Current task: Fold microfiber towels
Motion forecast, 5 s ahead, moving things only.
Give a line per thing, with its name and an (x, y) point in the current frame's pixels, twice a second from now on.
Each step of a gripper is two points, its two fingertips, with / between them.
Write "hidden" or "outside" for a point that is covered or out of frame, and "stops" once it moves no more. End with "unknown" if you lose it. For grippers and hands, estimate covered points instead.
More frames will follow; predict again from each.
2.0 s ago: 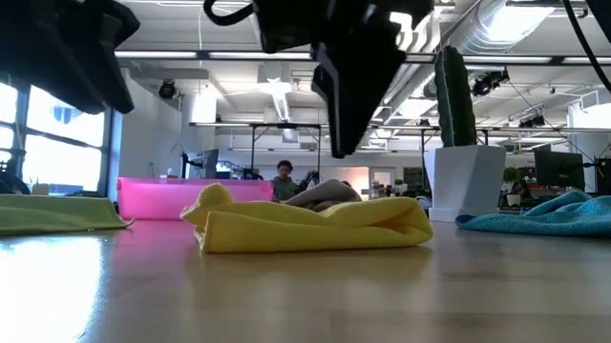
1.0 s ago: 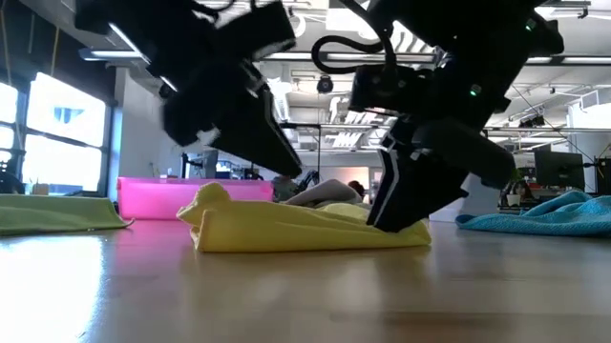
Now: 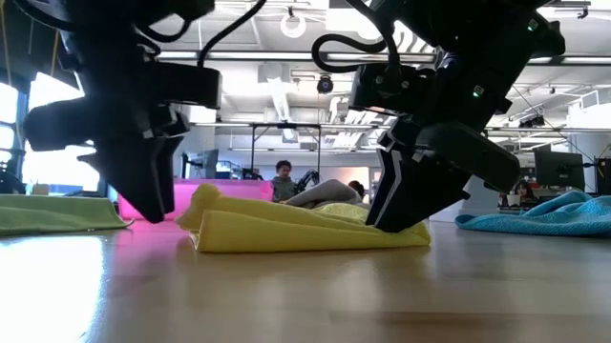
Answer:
yellow microfiber towel: (304, 226) (306, 227) (309, 228) (310, 229) (310, 229) (267, 229) (234, 232) (233, 232) (231, 224) (232, 229) (233, 231)
robot's left gripper: (167, 206)/(158, 214) (263, 135)/(260, 135) (239, 210)/(231, 212) (150, 224)/(129, 230) (241, 196)/(232, 204) (162, 227)/(145, 242) (150, 215)/(126, 227) (196, 172)/(172, 175) (248, 196)/(236, 214) (231, 211)/(209, 228) (220, 228)/(195, 249)
robot's right gripper: (384, 250)/(377, 237) (375, 220)/(369, 212) (369, 212)/(365, 204) (377, 219)/(373, 211) (375, 218)/(372, 211) (378, 226)/(375, 217) (358, 212)/(354, 204) (347, 195)/(337, 189) (357, 202)/(344, 195) (360, 204)/(347, 198) (364, 208)/(350, 200)

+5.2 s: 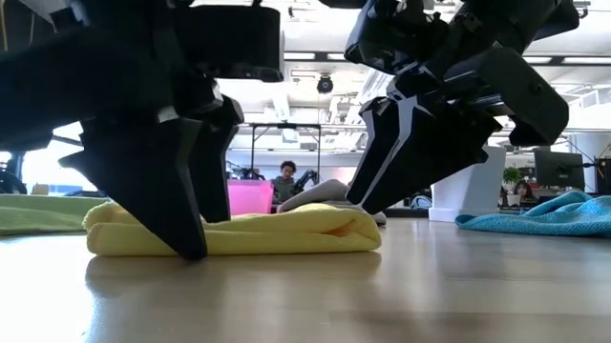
yellow microfiber towel: (233, 231) (231, 229) (227, 191) (275, 165) (304, 145) (303, 143) (267, 167) (243, 170) (209, 185) (194, 198) (193, 199)
robot's left gripper: (218, 236)/(196, 265) (209, 248)/(208, 250) (223, 158)/(223, 158) (277, 113)/(277, 113) (313, 107)/(313, 107) (306, 109)/(306, 109) (252, 151)/(252, 151) (230, 140)/(230, 140) (202, 164)/(202, 165) (179, 191)/(178, 191) (204, 175)/(196, 180)
robot's right gripper: (365, 209)/(351, 201) (370, 212)/(356, 204) (366, 150)/(357, 149) (375, 115)/(369, 114) (384, 131)/(379, 125) (380, 145)/(379, 137) stops

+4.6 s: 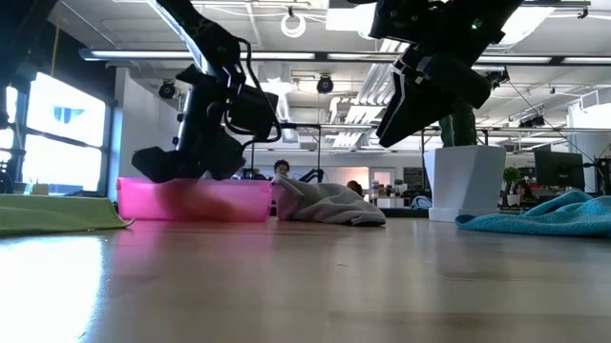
blue microfiber towel: (554, 217) (554, 217) (554, 217) (554, 217) (553, 218) (551, 219) (546, 220) (546, 220) (546, 220) (499, 209) (437, 160)
robot's left gripper: (183, 189)/(181, 190) (197, 170)/(188, 176) (186, 149)/(175, 156) (221, 115)/(214, 111) (210, 28)/(194, 1) outside outside outside outside outside outside
robot's right gripper: (381, 145)/(378, 137) (382, 146)/(379, 138) (391, 111)/(389, 108) (455, 139)/(452, 136) (571, 209)/(568, 200) (466, 206)/(461, 212) (492, 183)/(477, 186) (516, 221)/(496, 218) (524, 232)/(508, 230) (455, 195)/(455, 195) (375, 34)/(375, 34)

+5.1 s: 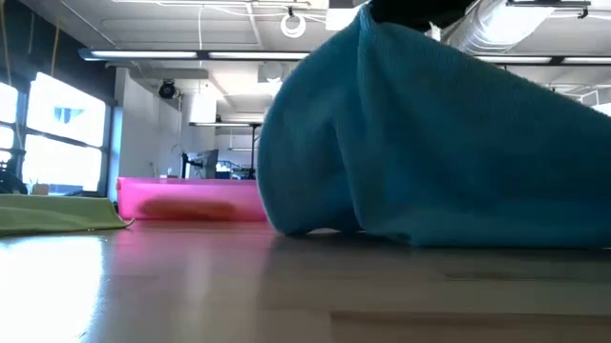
blue microfiber towel: (425, 149) (432, 142) (423, 137) (375, 141) (322, 160) (297, 166) (272, 173) (254, 173) (236, 172) (230, 172) (231, 173)
blue microfiber towel: hidden hidden hidden (609, 247) (601, 242) (573, 235) (546, 229) (569, 228) (591, 228) (600, 228) (600, 228)
robot's left gripper: outside outside outside (317, 12)/outside (282, 66)/(281, 65) (290, 45)/(290, 45) (230, 144)/(229, 144) (199, 160)/(198, 160) (174, 151)/(173, 151) (179, 150)/(178, 150) (187, 151)/(186, 151)
robot's right gripper: (369, 16)/(369, 16) outside outside outside (326, 10)/(326, 10) (334, 47)/(334, 47) (412, 101)/(406, 105) (473, 178)/(459, 183) outside (467, 150)/(453, 142) (398, 194)/(387, 184)

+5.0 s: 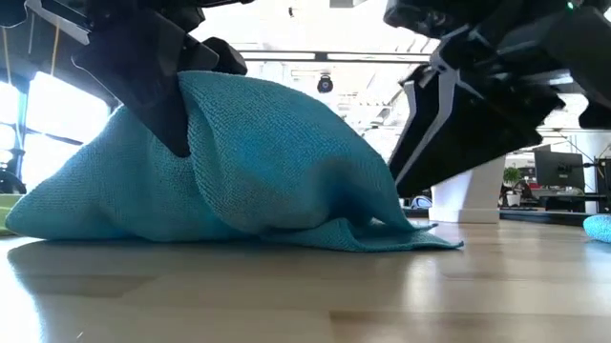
blue microfiber towel: (231, 173) (233, 171) (235, 169) (238, 166) (242, 155) (241, 147) (239, 144) (254, 137) (288, 172) (297, 198) (302, 194)
robot's left gripper: (187, 151)/(186, 151) (195, 152)/(194, 152) (216, 138)/(215, 138) (238, 121)/(237, 121) (249, 89)/(248, 89) (244, 71)/(244, 71) (241, 62)/(241, 62) (238, 70)/(237, 69) (266, 113)/(258, 107) (337, 143)/(328, 141) (440, 35)/(451, 6)
robot's right gripper: (398, 194)/(387, 184) (403, 237)/(393, 223) (390, 235)/(387, 219) (381, 203)/(377, 192) (379, 210)/(375, 197) (379, 225)/(375, 210) (378, 221)/(376, 216) (398, 133)/(398, 133) (509, 182)/(509, 182) (497, 165)/(497, 165) (430, 91)/(430, 91)

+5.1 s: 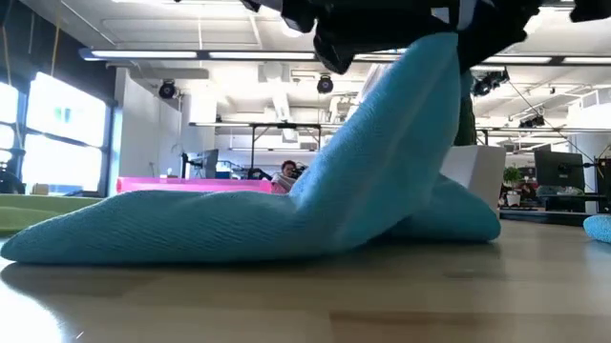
blue microfiber towel: (304, 192) (300, 198) (307, 196) (337, 201) (356, 198) (358, 198) (358, 199) (355, 200) (309, 199) (267, 200) (279, 148)
robot's left gripper: (443, 34)/(450, 0) (408, 85)/(403, 59) (280, 147)/(224, 109) (341, 146)/(332, 147) (317, 184)/(309, 187) (299, 207)/(287, 201) (275, 240)/(256, 221) (295, 238)/(287, 229) (236, 248)/(235, 247) (233, 155)/(233, 155) (232, 21)/(232, 21)
robot's right gripper: (426, 87)/(426, 87) (422, 88)/(422, 88) (415, 98)/(415, 98) (422, 92)/(422, 92) (426, 79)/(426, 79) (431, 75)/(431, 75) (432, 76)/(432, 76) (431, 75)/(431, 75) (433, 77)/(433, 77) (439, 85)/(439, 85) (427, 32)/(427, 32)

